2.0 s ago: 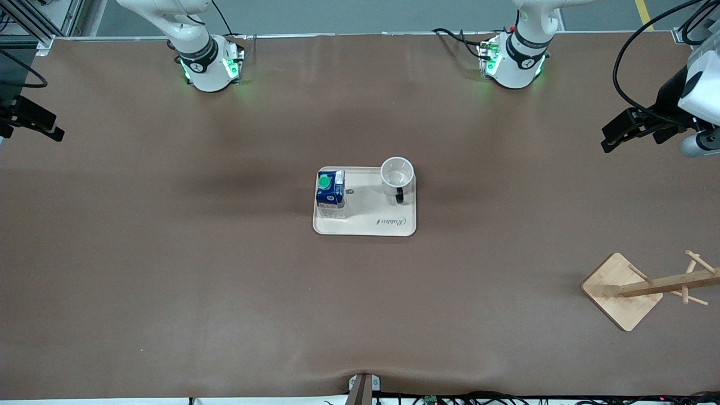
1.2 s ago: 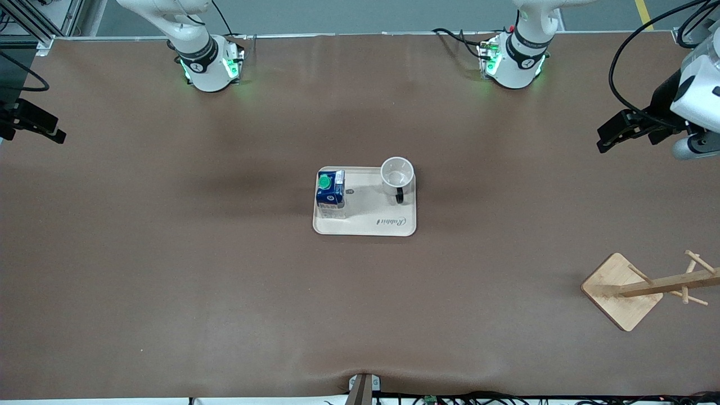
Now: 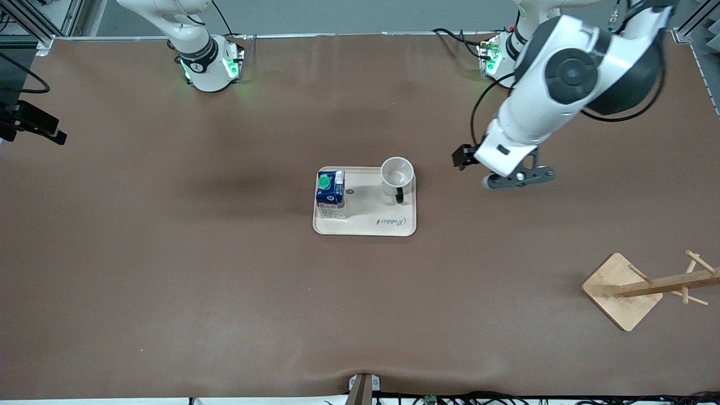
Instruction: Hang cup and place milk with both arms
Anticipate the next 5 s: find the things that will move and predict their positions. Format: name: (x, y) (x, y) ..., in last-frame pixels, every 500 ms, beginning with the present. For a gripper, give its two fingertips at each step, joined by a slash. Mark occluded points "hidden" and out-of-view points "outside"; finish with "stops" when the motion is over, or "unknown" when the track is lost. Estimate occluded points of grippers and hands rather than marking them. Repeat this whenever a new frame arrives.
white smiley mug: (397, 178) (397, 178) (397, 178) (397, 178) (391, 179) (431, 191) (482, 206) (533, 222) (580, 225) (625, 224) (669, 224)
robot's left gripper: (462, 166)/(499, 161) (419, 165)/(452, 158) (402, 173)/(427, 167) (399, 172)/(417, 168) (402, 170)/(406, 170) (407, 185)/(409, 184) (459, 204)/(461, 203) (547, 218)/(549, 217) (627, 210)/(630, 210) (685, 207)/(688, 207) (697, 219)/(700, 219)
robot's right gripper: (16, 137)/(63, 140) (17, 138)/(63, 141) (24, 142)/(70, 144) (36, 147)/(81, 149) (50, 152)/(94, 153) (92, 165)/(134, 163) (132, 178)/(171, 175) (193, 176)/(231, 177) (262, 178)/(297, 182) (308, 177)/(342, 183) (312, 185)/(344, 190)

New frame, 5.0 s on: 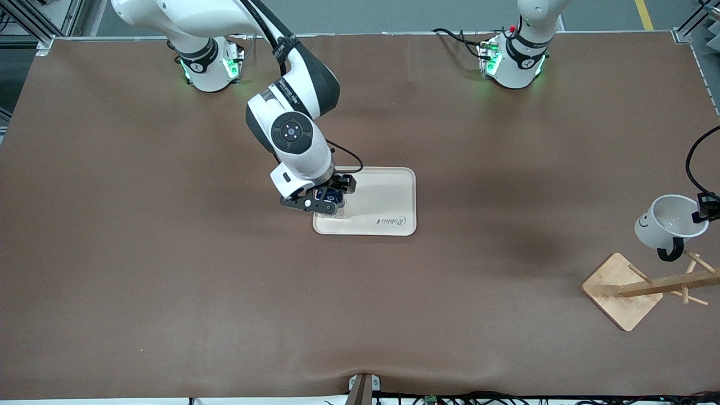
white smiley mug: (669, 224) (673, 229) (679, 232) (679, 240) (676, 257) (671, 271) (671, 273) (673, 264) (674, 260) (674, 260) (673, 266)
blue and white milk carton: (331, 194) (331, 194) (300, 199) (230, 207) (161, 206) (137, 205) (141, 199) stops
robot's left gripper: (696, 218)/(700, 219) (700, 223)/(703, 224) (711, 224)/(714, 225) (715, 228)/(719, 228) (695, 225)/outside (656, 203)/(695, 196) (661, 192)/(702, 184) (664, 191)/(706, 183) (667, 191)/(708, 183) (669, 188)/(711, 180) (679, 188)/outside
robot's right gripper: (312, 184)/(345, 190) (316, 189)/(341, 194) (292, 187)/(312, 194) (209, 202)/(230, 208) (128, 206)/(149, 210) (106, 206)/(125, 207) (118, 194)/(136, 195) (120, 193)/(138, 194) (110, 194)/(141, 196) (95, 190)/(129, 190) (69, 196)/(108, 196)

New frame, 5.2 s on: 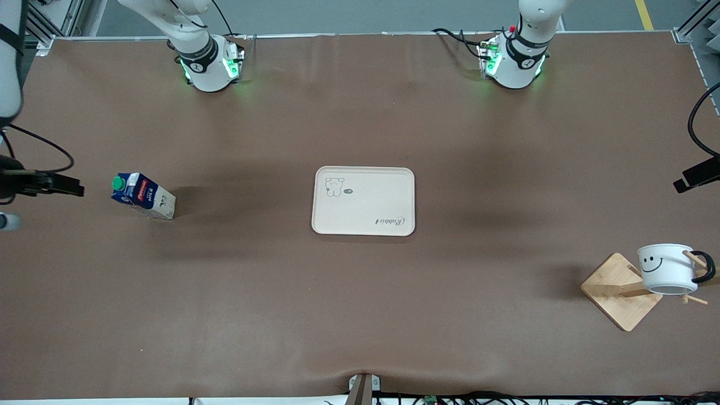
robot's left gripper: (679, 188)/outside (676, 187)/outside (676, 187)/outside (683, 183)/outside (683, 182)/outside (683, 172)/outside (678, 163)/outside (681, 149)/outside (672, 128)/outside (669, 115)/outside (666, 114)/outside
robot's right gripper: (37, 191)/(80, 192) (10, 164)/(57, 164) (8, 135)/(56, 136) (9, 140)/(57, 141) (10, 142)/(58, 143) (13, 145)/(60, 146) (11, 146)/(58, 146) stops

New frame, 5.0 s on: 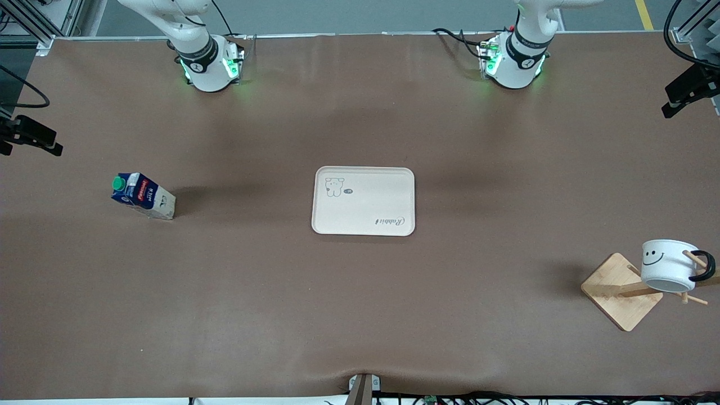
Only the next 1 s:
robot's left gripper: (666, 114)/outside (648, 113)/(701, 111) (617, 126)/(666, 124)

